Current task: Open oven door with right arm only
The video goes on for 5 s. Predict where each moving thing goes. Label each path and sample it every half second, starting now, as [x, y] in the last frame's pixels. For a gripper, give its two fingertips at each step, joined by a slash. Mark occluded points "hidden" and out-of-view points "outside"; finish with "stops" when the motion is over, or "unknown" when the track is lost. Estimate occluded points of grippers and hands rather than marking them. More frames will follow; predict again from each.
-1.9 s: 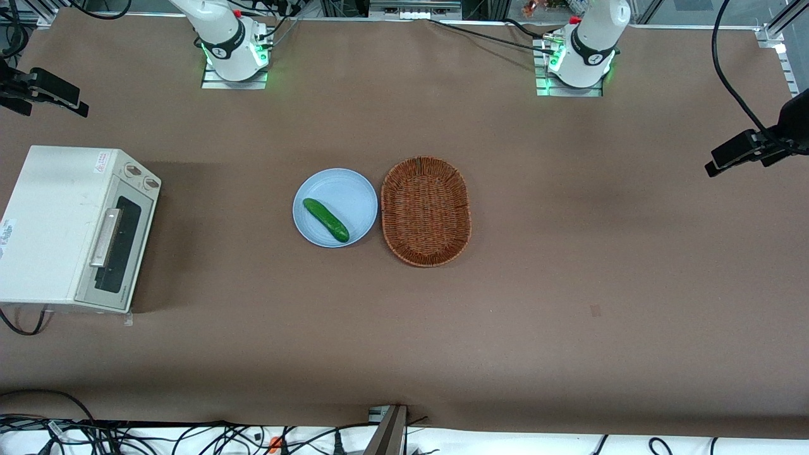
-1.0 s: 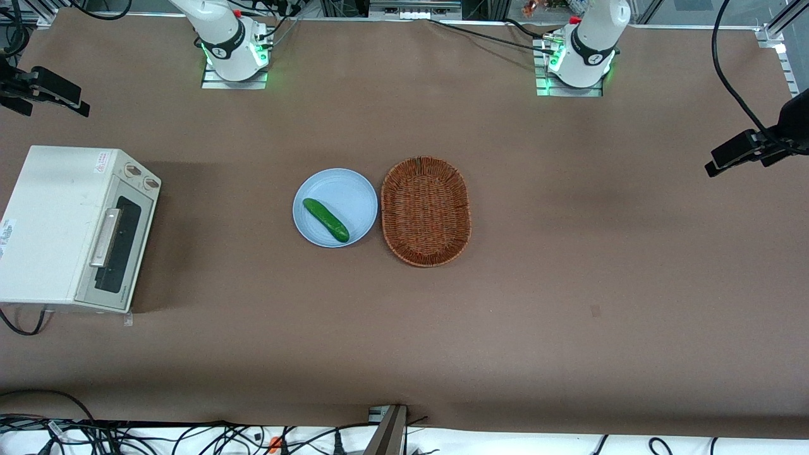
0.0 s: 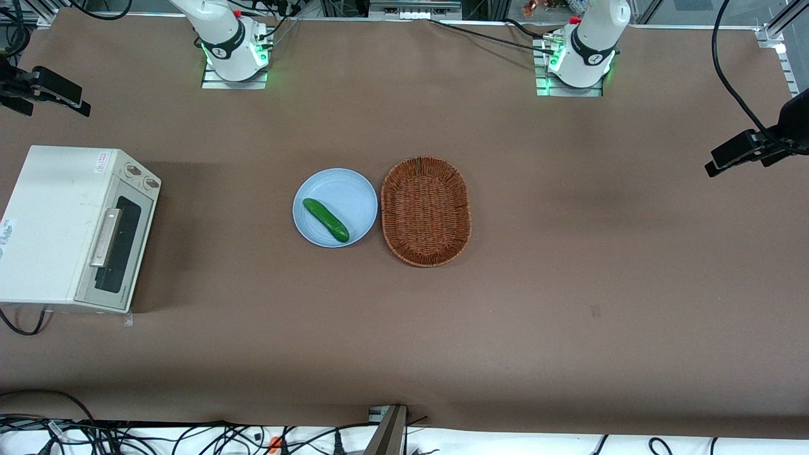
gripper: [34, 112]/[87, 113] [35, 112]/[88, 113] [72, 134]/[120, 133] [121, 175]/[145, 175] [124, 201]/[125, 201] [112, 216]/[112, 216] [106, 221]/[106, 221] [107, 224]/[107, 224] [107, 224]/[108, 224] [109, 225]/[109, 225] [118, 226]/[119, 226]

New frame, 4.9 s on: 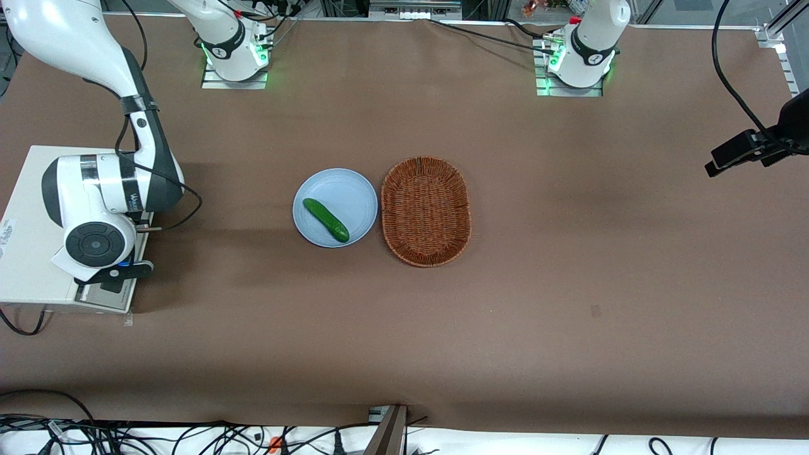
oven door with glass window: [120, 245] [134, 247] [147, 248] [158, 250] [164, 253] [166, 254] stops
gripper: [117, 226]/[117, 226] [136, 229]/[136, 229] [171, 238]/[171, 238] [195, 247]/[195, 247] [202, 250]/[203, 250] [205, 251]/[205, 251] [216, 251]/[216, 251] [220, 256]/[221, 256] [196, 254]/[196, 254] [149, 208]/[158, 208] [92, 167]/[139, 165]

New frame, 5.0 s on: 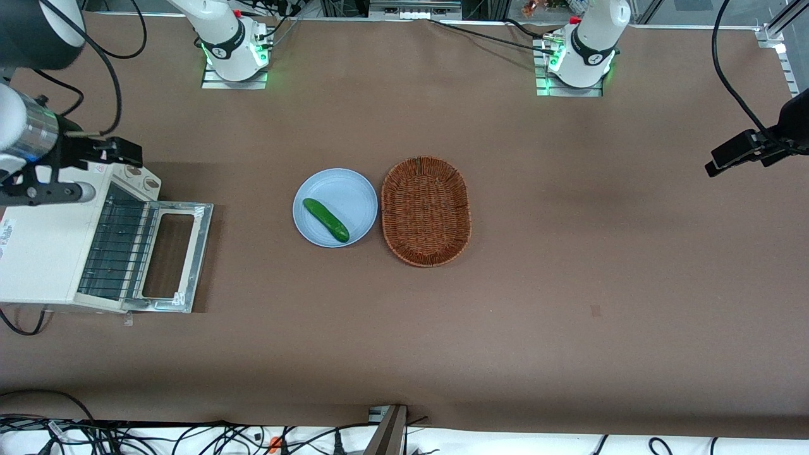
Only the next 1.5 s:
gripper: [91, 166]/[138, 164] [45, 126]/[100, 126] [30, 113]/[83, 115] [44, 128]/[95, 130]

